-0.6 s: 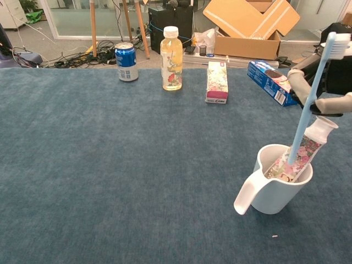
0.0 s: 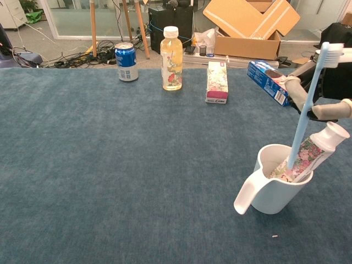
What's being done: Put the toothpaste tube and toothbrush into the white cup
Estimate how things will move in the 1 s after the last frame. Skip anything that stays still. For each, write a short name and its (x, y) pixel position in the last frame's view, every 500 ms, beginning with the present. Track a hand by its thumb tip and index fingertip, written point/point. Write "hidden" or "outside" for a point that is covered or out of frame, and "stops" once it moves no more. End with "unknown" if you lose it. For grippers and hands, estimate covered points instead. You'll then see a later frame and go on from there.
light blue toothbrush: (309, 104) (281, 170) (281, 170)
five-fingered robot hand: (314, 112)/(306, 109) (317, 114)/(285, 105) (337, 101)/(299, 88)

